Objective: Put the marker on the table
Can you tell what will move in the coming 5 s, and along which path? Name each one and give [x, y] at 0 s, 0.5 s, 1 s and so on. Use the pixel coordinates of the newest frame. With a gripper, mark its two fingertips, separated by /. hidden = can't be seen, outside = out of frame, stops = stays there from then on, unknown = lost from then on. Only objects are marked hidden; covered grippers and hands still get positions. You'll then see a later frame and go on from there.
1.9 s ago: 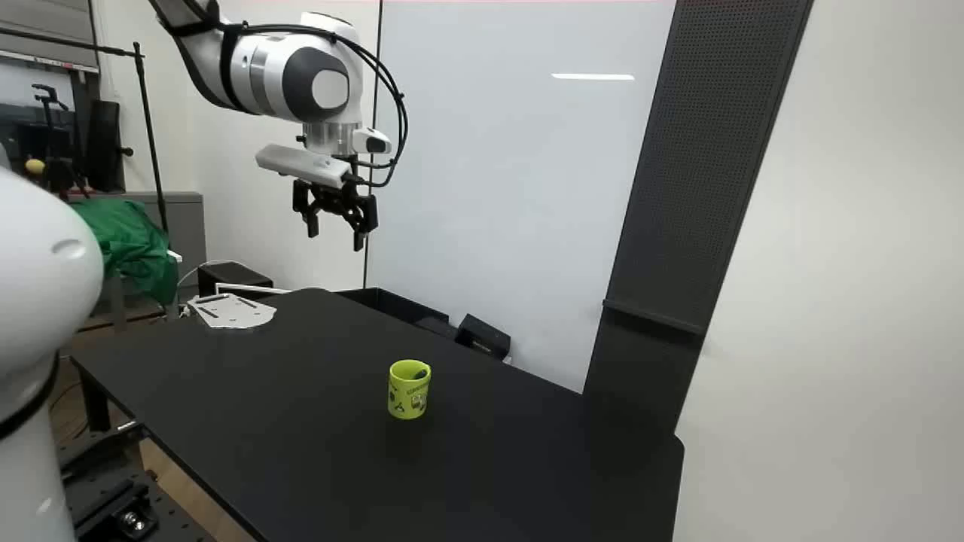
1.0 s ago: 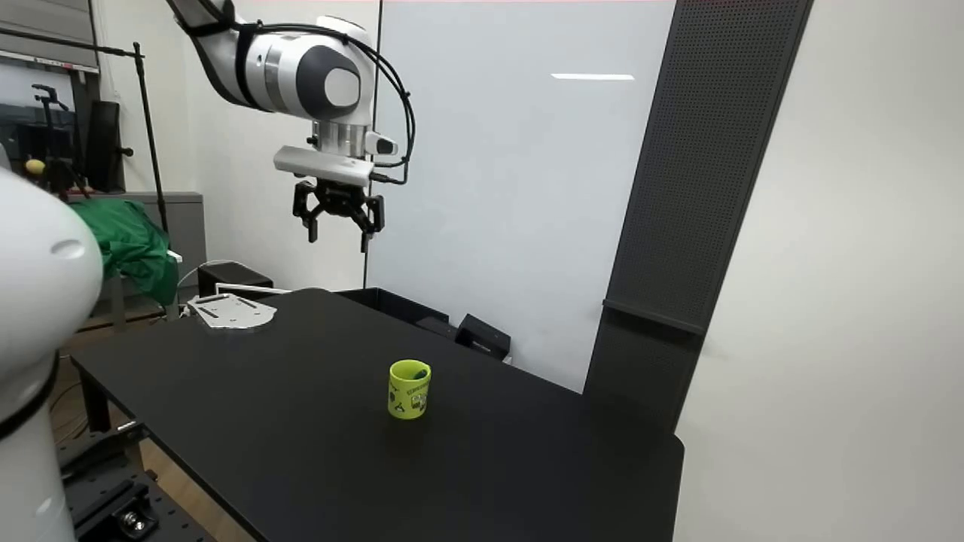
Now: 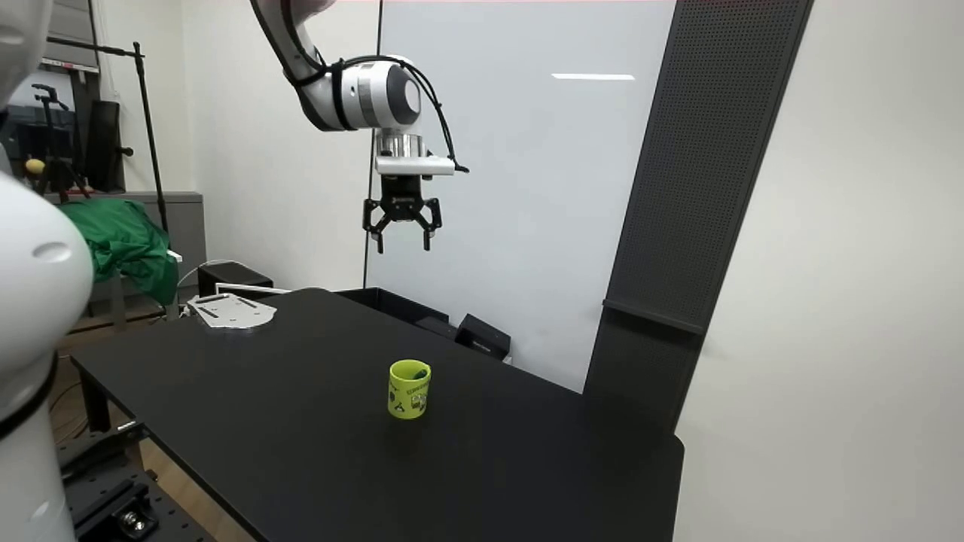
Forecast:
gripper: [425, 250]/[383, 253] [445, 251]/[407, 258] [448, 269]/[411, 274] [451, 289]/[413, 293] [450, 290]/[412, 294] [450, 306]/[412, 310] [448, 331]/[410, 335] [445, 345]/[407, 349] [448, 353]/[411, 358] [447, 357]/[412, 362] [446, 362]/[410, 367]

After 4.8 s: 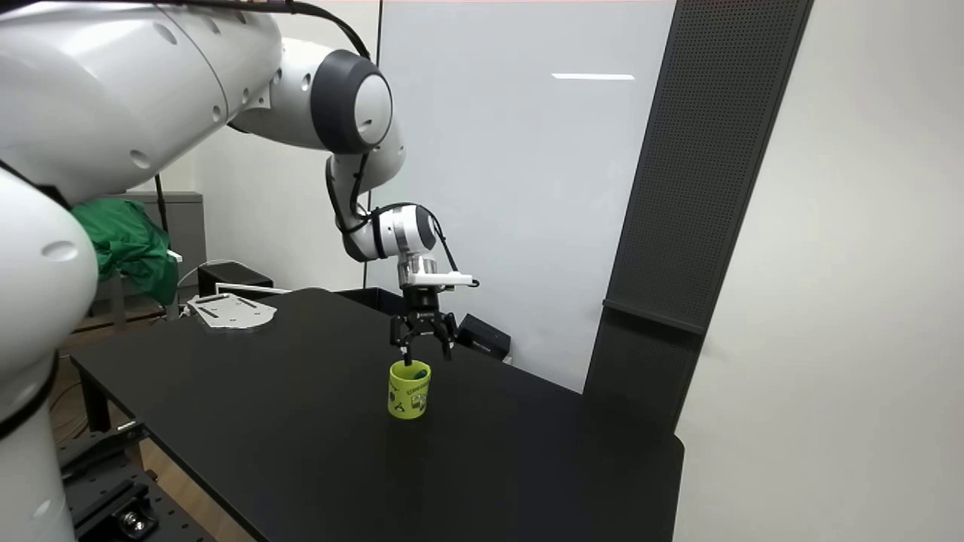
grey marker with green cap: [410, 390] [410, 390] [410, 390] [410, 390] [410, 390] [411, 389] [409, 367] [406, 345] [406, 330] [406, 322] [406, 318]
gripper: [446, 360]/[410, 365] [445, 364]/[409, 369] [443, 366]/[408, 370] [441, 368]/[406, 372] [436, 375]/[412, 378] [429, 376]/[422, 377] [426, 366]/[419, 366] [422, 337]/[415, 337] [422, 312]/[414, 311] [425, 304]/[418, 303] [427, 313]/[421, 313]

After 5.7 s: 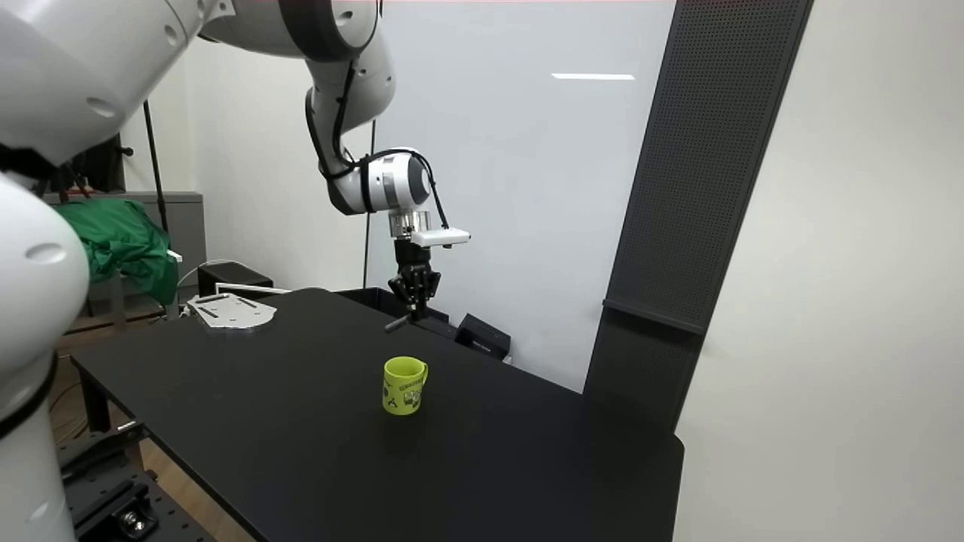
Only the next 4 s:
grey marker with green cap: [402, 321] [378, 326] [354, 340] [336, 361] [327, 378] [323, 385] [324, 388] stops
gripper: [422, 318]/[417, 319] [399, 324]/[394, 325] [376, 338]/[370, 340] [359, 359]/[353, 361] [352, 376]/[346, 378] [346, 384]/[341, 386] [347, 384]/[341, 386] [350, 382]/[337, 387] [363, 369]/[337, 378]

